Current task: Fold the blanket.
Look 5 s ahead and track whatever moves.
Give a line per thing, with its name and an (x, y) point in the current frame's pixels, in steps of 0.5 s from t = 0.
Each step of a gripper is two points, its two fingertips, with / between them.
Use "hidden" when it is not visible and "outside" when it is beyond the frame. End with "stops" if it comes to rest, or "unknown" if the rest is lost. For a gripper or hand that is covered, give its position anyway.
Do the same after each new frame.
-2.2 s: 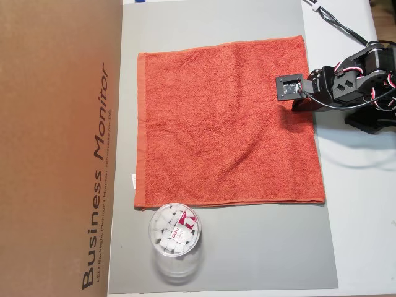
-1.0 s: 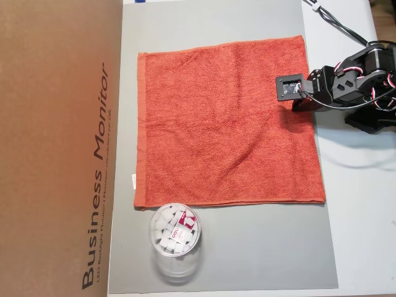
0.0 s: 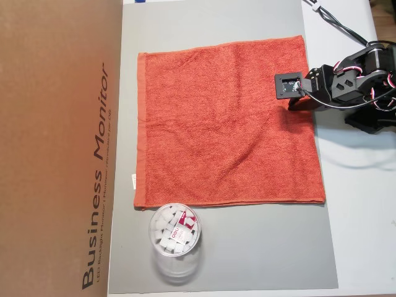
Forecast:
gripper: (288, 107)/(288, 107) (290, 103)/(290, 103) (291, 107)/(291, 107) (293, 117)/(293, 117) (297, 123)/(297, 123) (311, 141)/(309, 140) (341, 167)/(315, 154) (352, 173)/(322, 163) (338, 189)/(310, 179) (332, 192)/(305, 183) (333, 201)/(306, 193)

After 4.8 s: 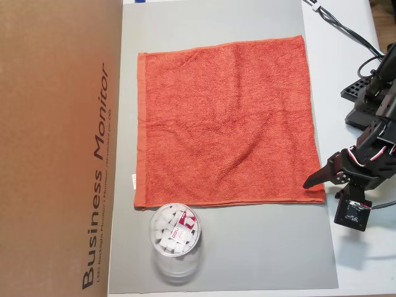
gripper: (334, 199)/(307, 191) (332, 202)/(305, 194) (330, 201)/(309, 195) (327, 203)/(306, 196) (322, 203)/(304, 197) (321, 202)/(313, 199) (315, 199)/(315, 199) (315, 202)/(314, 201) (301, 196)/(300, 196) (300, 194)/(299, 194) (278, 170)/(278, 170)

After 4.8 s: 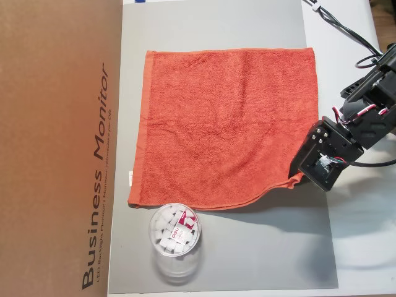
orange towel: (225, 125) (216, 119) (208, 113) (202, 108) (199, 104) (196, 99) (194, 99) (192, 98) (191, 93) (189, 87) (187, 83)
gripper: (294, 185)/(293, 185) (260, 145)/(259, 145) (245, 116)/(245, 116) (237, 87)/(237, 87) (219, 60)/(219, 60) (204, 34)/(204, 34) (184, 38)/(184, 38) (171, 29)/(171, 29) (162, 14)/(162, 14) (150, 15)/(150, 15) (159, 12)/(159, 12)

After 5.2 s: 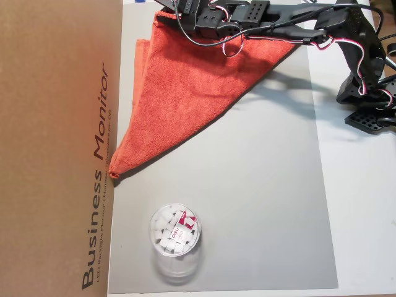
gripper: (156, 14)/(156, 14) (151, 27)/(151, 27) (146, 26)/(146, 26) (148, 25)/(155, 12) (153, 35)/(160, 22) (156, 13)/outside outside outside outside outside outside

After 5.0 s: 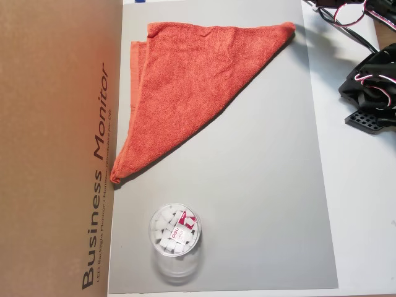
orange towel: (183, 85) (183, 85) (183, 85) (183, 85) (183, 85) (183, 85) (187, 82) (202, 73) (212, 67) (212, 65) (209, 64)
gripper: outside (279, 4)/(292, 12) (282, 25)/(295, 33) (276, 26)/(289, 33) (274, 30)/(286, 36) (275, 30)/(280, 32) (282, 26)/(282, 26) (294, 19)/(295, 19) (304, 10)/(304, 10) outside outside

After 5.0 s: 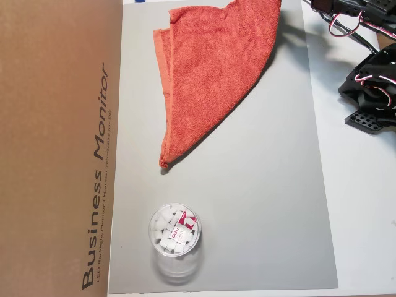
orange towel: (209, 64) (205, 68) (202, 73) (198, 77) (195, 84) (192, 88) (192, 88) (194, 91) (194, 94) stops
gripper: outside outside outside (196, 15)/(196, 15) (185, 68)/(185, 68) (174, 107)/(173, 106) (169, 126)/(169, 126) (176, 143)/(175, 143) (182, 156)/(181, 155) (183, 159)/(183, 158) (187, 161)/(182, 156)

